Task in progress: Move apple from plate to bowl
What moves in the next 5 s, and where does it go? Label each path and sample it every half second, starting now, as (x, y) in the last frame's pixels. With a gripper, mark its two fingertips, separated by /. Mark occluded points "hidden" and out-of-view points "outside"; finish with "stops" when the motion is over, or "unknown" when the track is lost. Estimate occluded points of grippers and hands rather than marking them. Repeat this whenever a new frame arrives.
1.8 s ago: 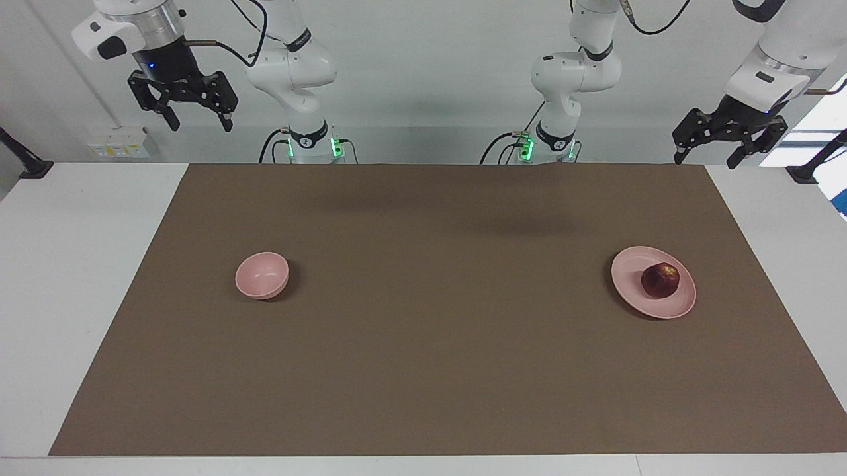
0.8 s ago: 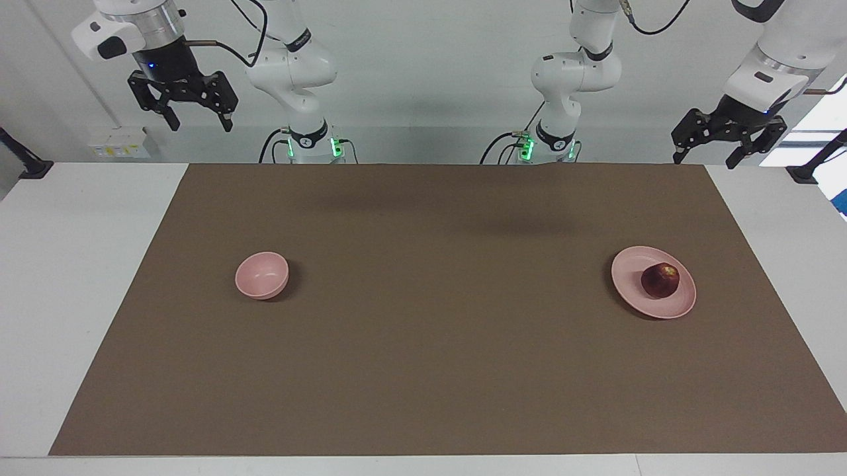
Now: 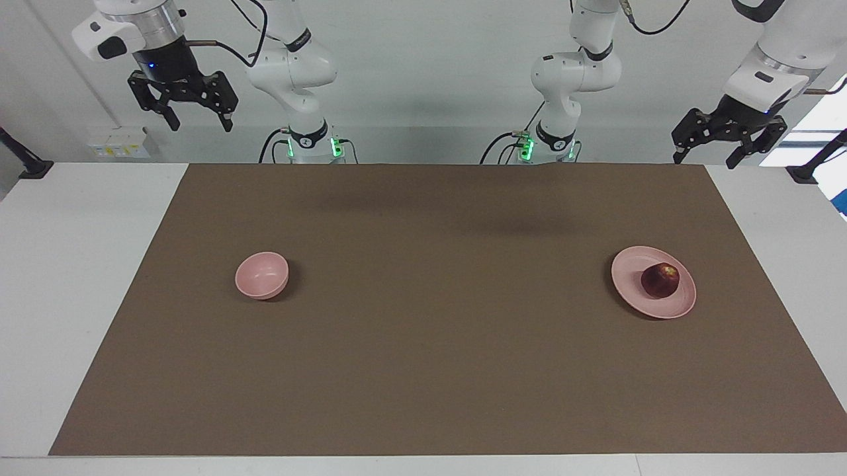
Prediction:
dark red apple: (660, 280) (660, 280) (660, 280) (660, 280) (660, 280) (660, 280) (660, 280) (660, 280) (660, 280) (660, 279) (641, 268)
robot's left gripper: (679, 160)/(728, 164) (677, 160)/(727, 165) (677, 162)/(727, 166) (676, 180)/(725, 184) (668, 211)/(714, 217) (665, 230)/(709, 238) (647, 261)/(685, 270) (650, 265)/(688, 273) (647, 271)/(686, 279) (648, 275)/(674, 279) (639, 253)/(668, 259)

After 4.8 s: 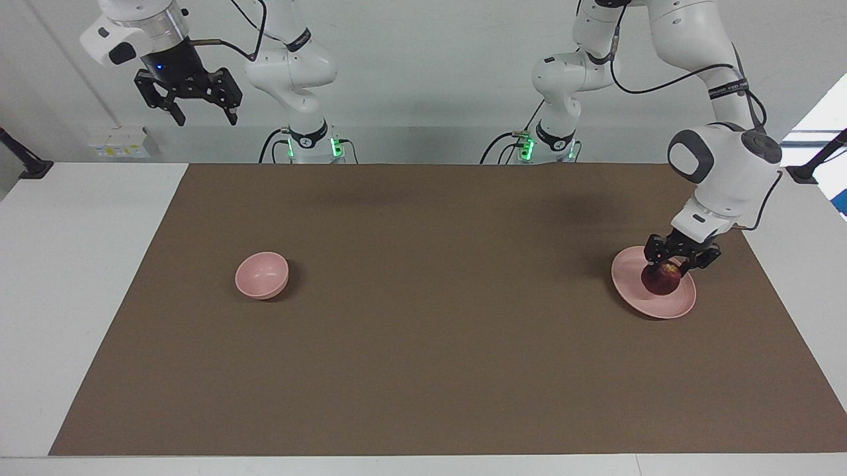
dark red apple: (660, 278) (618, 257) (573, 237) (486, 214) (456, 208) (414, 198) (400, 190) (394, 185) stops
robot's left gripper: (651, 270)/(678, 274) (604, 234)/(632, 243) (528, 220)/(553, 230) (468, 204)/(491, 213) (426, 192)/(447, 203) (407, 185)/(426, 198) (392, 174)/(411, 189) stops
robot's right gripper: (182, 120)/(232, 120) (182, 120)/(232, 120) (225, 130)/(266, 133) (275, 143)/(303, 155) (309, 141)/(326, 164) (341, 155)/(356, 183) (358, 166)/(373, 195) (374, 171)/(387, 200) (385, 173)/(399, 203) stops

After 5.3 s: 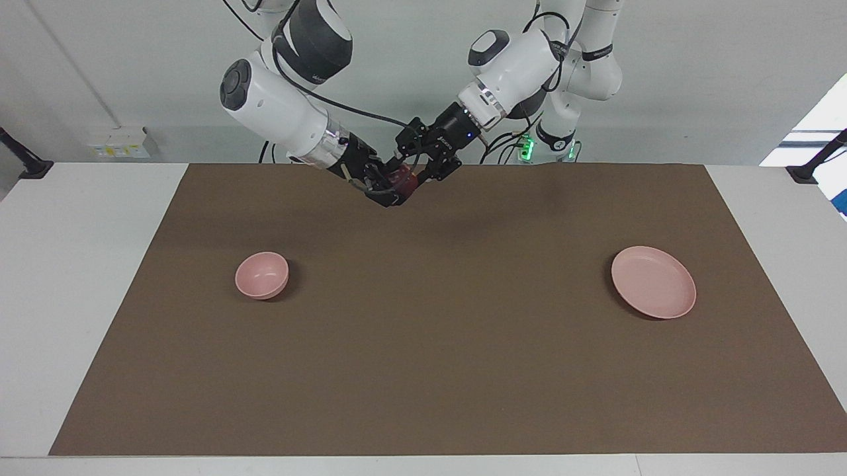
dark red apple: (394, 184) (394, 184) (356, 182) (324, 194) (272, 243) (259, 262) (259, 267) (260, 270) (261, 274) stops
robot's left gripper: (391, 165)/(415, 185) (401, 172)/(427, 192) (436, 184)/(464, 197) (496, 199)/(531, 205) (557, 211)/(596, 215) (602, 200)/(645, 202) (636, 166)/(682, 170) (634, 161)/(680, 166) (640, 162)/(687, 166) (645, 162)/(691, 166) (648, 161)/(695, 165)
robot's right gripper: (389, 176)/(401, 200) (375, 172)/(390, 195) (342, 174)/(363, 191) (296, 204)/(325, 213) (252, 246)/(282, 251) (247, 261)/(276, 265) (244, 265)/(273, 270) (244, 269)/(273, 274) stops

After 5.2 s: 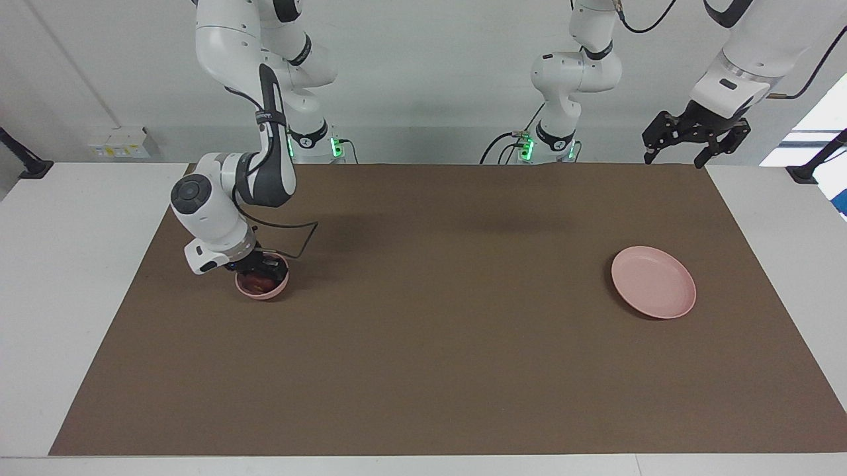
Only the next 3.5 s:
robot's right gripper: (248, 273)/(276, 278) (247, 272)/(277, 278) (244, 272)/(278, 278) (225, 260)/(264, 265) (203, 217)/(247, 220) (184, 169)/(233, 172) (175, 144)/(226, 147) (173, 147)/(225, 149)

